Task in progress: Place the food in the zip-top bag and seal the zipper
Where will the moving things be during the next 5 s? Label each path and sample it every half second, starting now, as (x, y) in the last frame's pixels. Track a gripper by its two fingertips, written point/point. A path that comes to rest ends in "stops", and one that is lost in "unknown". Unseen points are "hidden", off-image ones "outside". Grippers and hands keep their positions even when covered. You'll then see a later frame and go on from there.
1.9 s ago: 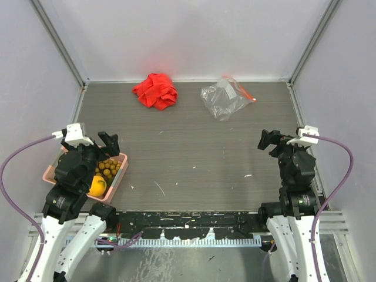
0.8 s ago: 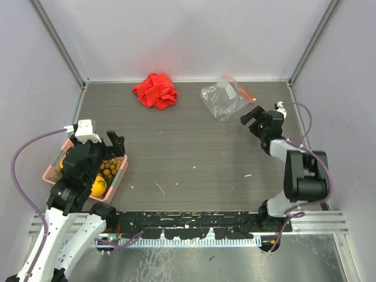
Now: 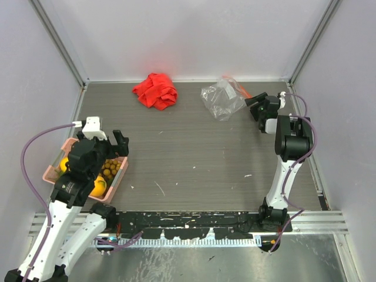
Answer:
clear zip-top bag with orange zipper: (226, 98) (226, 99) (227, 101) (224, 108) (214, 120) (199, 138) (192, 149) stops
robot's left gripper: (104, 138)/(127, 137) (107, 139)/(130, 138) (112, 141)/(134, 139) (122, 142)/(141, 138) (137, 143)/(153, 135) (148, 142)/(159, 130) (155, 143)/(164, 130) (161, 148)/(169, 135) (167, 148)/(175, 136) (170, 150)/(177, 140) (174, 146)/(177, 142)
robot's right gripper: (246, 100)/(251, 110) (245, 102)/(246, 104) (246, 105)/(246, 105) (249, 97)/(249, 97) (228, 111)/(228, 111) (210, 130)/(210, 130) (203, 142)/(203, 142) (203, 143)/(203, 143) stops

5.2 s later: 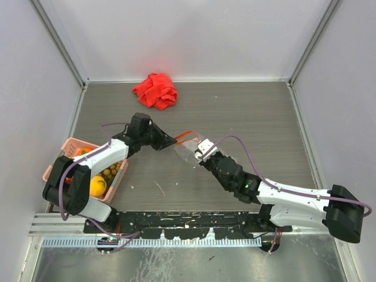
clear zip-top bag with orange zipper: (194, 150) (190, 142) (191, 141) (188, 140) (184, 138) (183, 137) (184, 136) (184, 137) (183, 137) (183, 139) (181, 139)
robot's left gripper: (175, 142)/(176, 141) (170, 133)/(170, 133) (168, 122)/(169, 122) (168, 119)/(169, 119) (169, 119)/(170, 119) (169, 120)/(169, 120) (165, 127)/(169, 127) (170, 139)/(178, 137) (169, 140)/(169, 140) (162, 142)/(162, 142) (166, 140)/(167, 140)
robot's right gripper: (202, 147)/(204, 146) (200, 153)/(210, 145) (195, 147)/(210, 138) (186, 140)/(205, 132) (177, 136)/(193, 131) (178, 137)/(191, 134) (189, 135)/(189, 135) (187, 135)/(188, 135) (194, 133)/(194, 133) (196, 134)/(201, 133) (185, 131)/(195, 128)

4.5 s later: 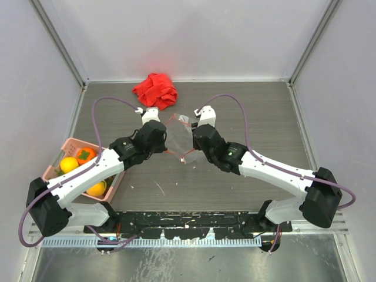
clear zip-top bag with orange zipper: (183, 139) (181, 139) (180, 134) (181, 132) (184, 133) (188, 132) (192, 133) (194, 133) (196, 134) stops
robot's left gripper: (162, 141)/(162, 141) (166, 140)/(167, 140) (157, 134)/(158, 134) (163, 129)/(163, 129) (165, 128)/(166, 128) (166, 129)/(167, 129) (166, 131)/(179, 132) (160, 128)/(181, 128) (110, 136)/(131, 126) (89, 149)/(105, 134) (90, 150)/(104, 136)
robot's right gripper: (195, 134)/(201, 133) (185, 130)/(195, 127) (201, 120)/(207, 119) (193, 123)/(202, 121) (194, 126)/(205, 123) (209, 126)/(209, 126) (212, 126)/(212, 126) (214, 125)/(214, 125) (215, 124)/(215, 124) stops

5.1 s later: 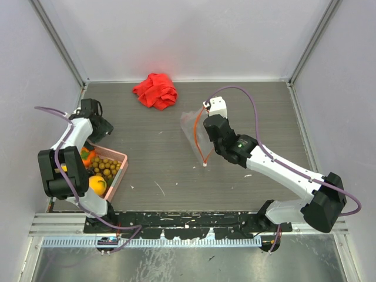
clear zip-top bag with orange zipper: (198, 134) (198, 134) (198, 134) (198, 134) (197, 135) (196, 135) (196, 136) (195, 136) (191, 136) (186, 136) (183, 139)
pink plastic basket: (87, 170) (102, 157) (117, 147) stops
yellow bell pepper: (96, 186) (99, 174) (107, 163) (107, 163) (107, 163) (107, 163) (108, 162) (109, 162) (122, 151) (142, 137) (158, 133)
yellow lemon: (69, 165) (91, 145) (112, 132) (112, 131) (112, 131) (112, 131) (112, 131) (112, 130) hidden hidden hidden
orange persimmon: (87, 156) (107, 143) (127, 135) (128, 135) (128, 135) (128, 135) (128, 135) (128, 135) hidden hidden hidden
bunch of yellow-brown longans: (106, 168) (117, 160) (128, 155) stops
bunch of dark grapes: (85, 177) (97, 162) (109, 150) (109, 150) hidden hidden hidden hidden hidden (109, 152) hidden
robot's left gripper: (94, 148)/(108, 134) (118, 138)/(135, 129) (136, 134)/(155, 128) (117, 133)/(138, 126) (93, 159)/(114, 149) (95, 163)/(116, 154) (97, 165)/(117, 157) (100, 164)/(116, 158) (104, 153)/(120, 145) (134, 138)/(148, 133) (151, 134)/(163, 130)
robot's right gripper: (217, 125)/(217, 125) (216, 125)/(216, 125) (216, 125)/(216, 125) (216, 127)/(216, 127) (214, 128)/(214, 128) (213, 128)/(213, 128) (212, 129)/(212, 129) (212, 130)/(212, 130) (209, 128)/(209, 128) (197, 127)/(197, 127) (185, 129)/(185, 129)

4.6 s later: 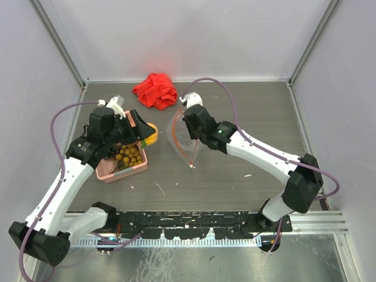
clear zip-top bag with orange zipper: (184, 136) (183, 140) (181, 143) (179, 143) (179, 144) (180, 145) (180, 146) (181, 140) (182, 128) (184, 125) (187, 131)
yellow bell pepper: (148, 134) (162, 133) (167, 136) (166, 141) (171, 142) (179, 141) (180, 142) (180, 138) (180, 129) (182, 127) (186, 133)
robot's left gripper: (140, 135)/(153, 130) (155, 133)/(167, 129) (161, 137)/(174, 133) (156, 141)/(170, 137) (155, 143)/(174, 138) (154, 142)/(173, 136) (143, 145)/(162, 140) (158, 145)/(161, 144) (165, 116)/(166, 116) (173, 121)/(174, 121) (178, 123)/(178, 123)
robot's right gripper: (193, 127)/(193, 127) (183, 130)/(183, 130) (178, 131)/(178, 131) (173, 134)/(173, 134) (174, 134)/(174, 134) (175, 135)/(175, 135) (175, 135)/(175, 135) (176, 134)/(176, 134) (192, 114)/(192, 114) (199, 119)/(201, 118) (196, 119)/(202, 117)

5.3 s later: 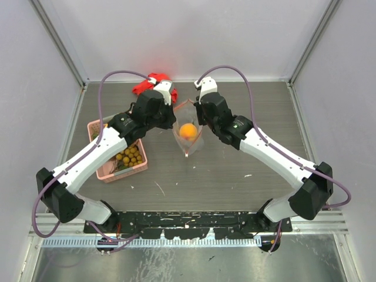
clear zip-top bag with orange zipper: (188, 128) (192, 128) (196, 128) (196, 128) (195, 128) stops
yellow bell pepper: (188, 132) (192, 131) (196, 131) (195, 132) stops
yellow lemon: (112, 130) (112, 130) (112, 130) hidden (112, 130) (112, 130) (112, 130) (113, 131) (113, 128) (113, 122) (116, 122)
robot's left gripper: (174, 119)/(175, 119) (173, 113)/(173, 114) (169, 118)/(181, 120) (151, 115)/(172, 114) (116, 124)/(136, 116) (102, 126)/(122, 117) (103, 129)/(120, 122) (104, 135)/(122, 128) (106, 135)/(121, 129) (105, 127)/(120, 119) (120, 125)/(134, 116)
robot's right gripper: (201, 110)/(201, 110) (204, 107)/(204, 107) (203, 110)/(203, 110) (202, 110)/(202, 110) (200, 111)/(200, 111) (199, 112)/(199, 112) (198, 112)/(198, 112) (198, 113)/(198, 113) (198, 113)/(198, 113) (197, 113)/(197, 113) (195, 115)/(195, 115)

